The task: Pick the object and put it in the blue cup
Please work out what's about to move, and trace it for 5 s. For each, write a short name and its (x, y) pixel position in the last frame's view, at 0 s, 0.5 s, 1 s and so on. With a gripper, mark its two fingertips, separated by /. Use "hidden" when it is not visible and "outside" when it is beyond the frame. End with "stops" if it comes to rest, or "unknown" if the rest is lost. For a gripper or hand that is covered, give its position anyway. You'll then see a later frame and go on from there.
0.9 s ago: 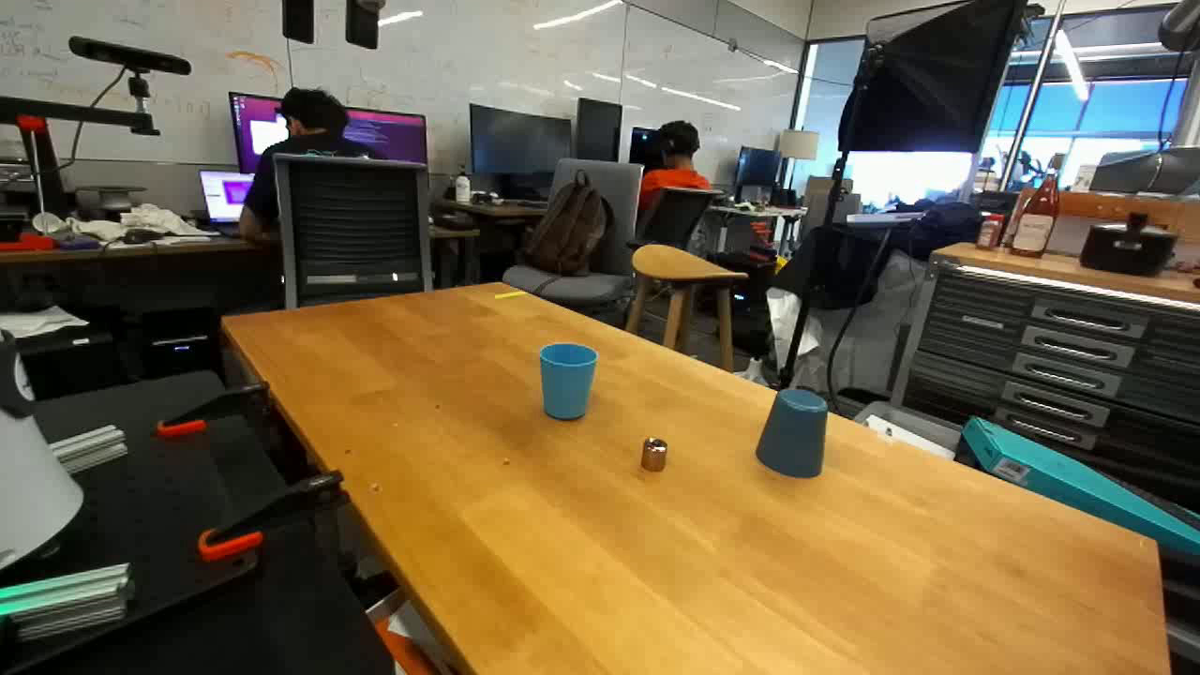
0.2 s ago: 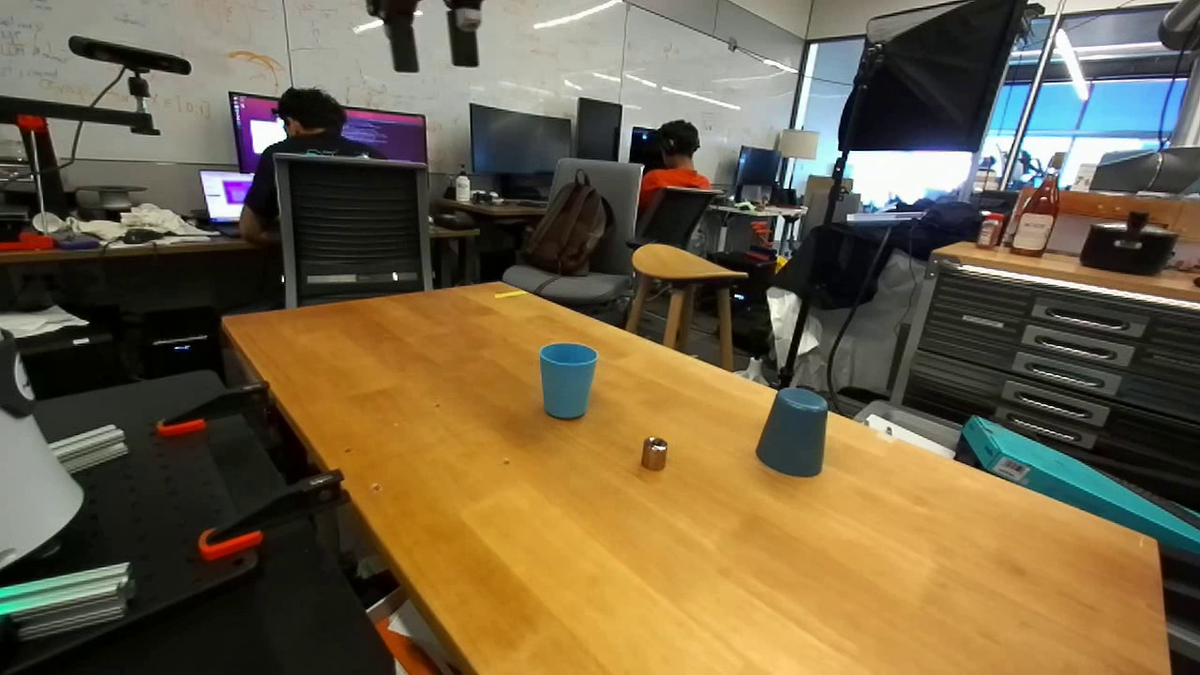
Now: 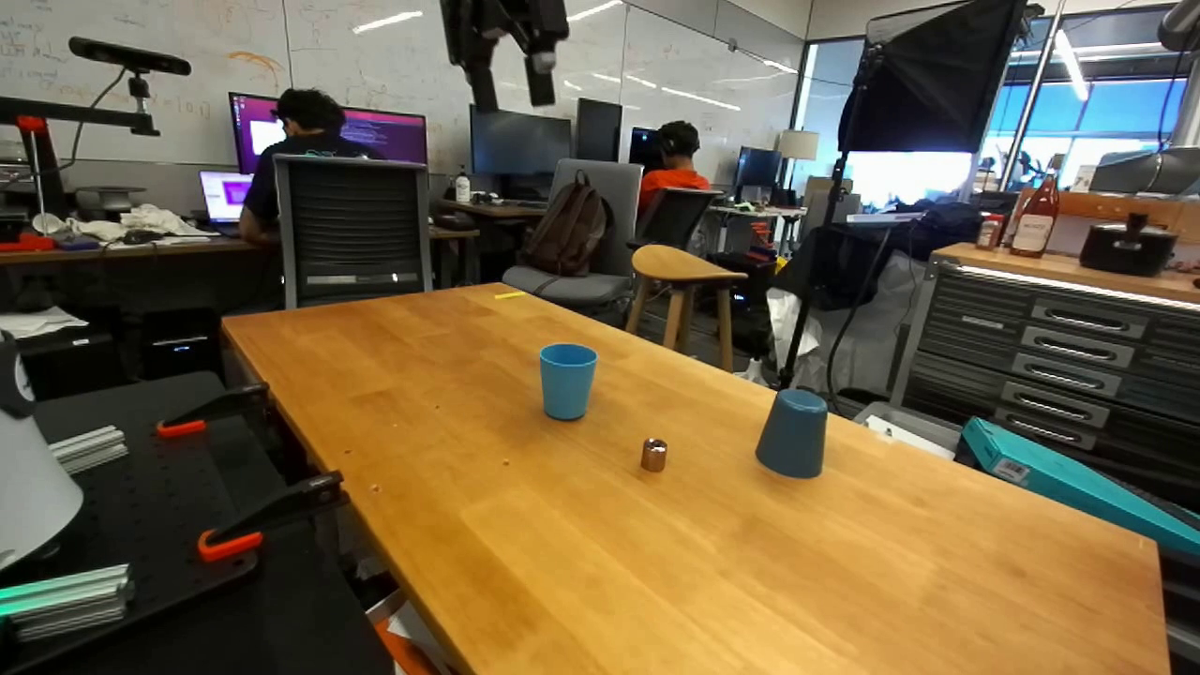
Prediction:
small shiny metal cylinder: (654, 454) (654, 454) (654, 454) (654, 454) (654, 454) (652, 454) (641, 457) (608, 414) (581, 349) (569, 324) (566, 356)
gripper: (545, 107)/(492, 115) (606, 281)/(563, 272) (676, 374)/(637, 357) (680, 429)/(643, 407) (661, 465)/(630, 437) (667, 471)/(652, 453) (654, 474)/(645, 460) (622, 438)/(612, 424) (590, 367)/(581, 354) (579, 338)/(569, 327) (570, 359)/(560, 347)

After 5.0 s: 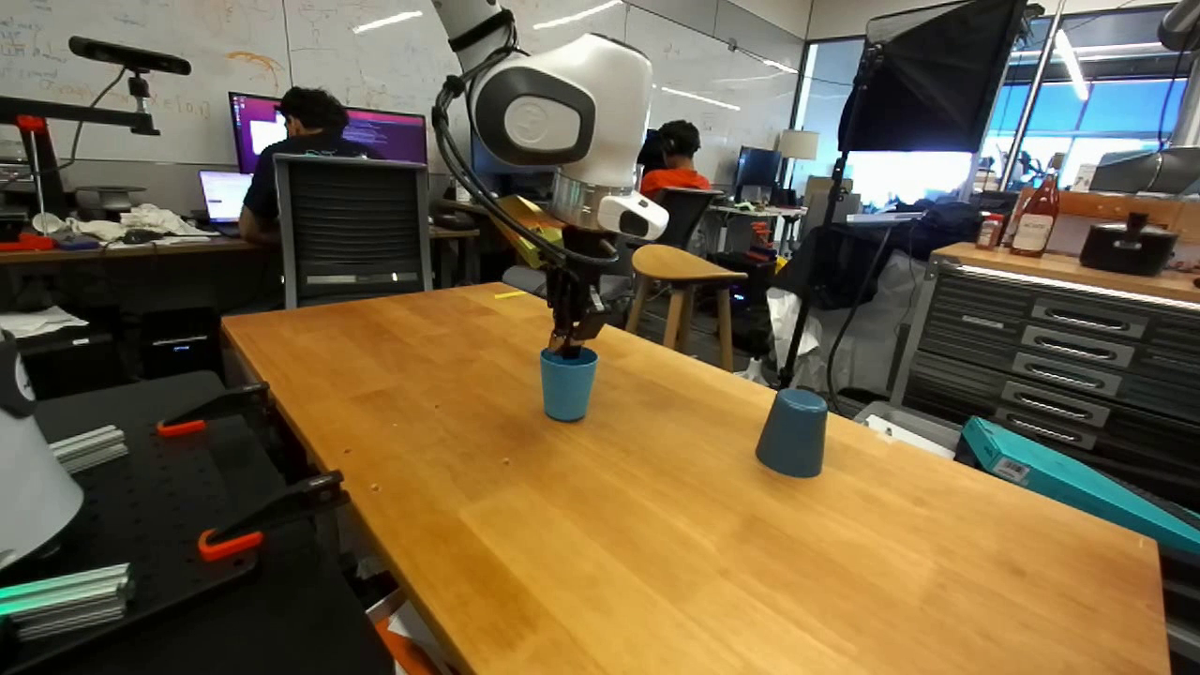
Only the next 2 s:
gripper: (570, 359)/(560, 347) (581, 373)/(562, 348) (590, 355)/(573, 337) (600, 304)/(581, 293) (629, 222)/(564, 225)

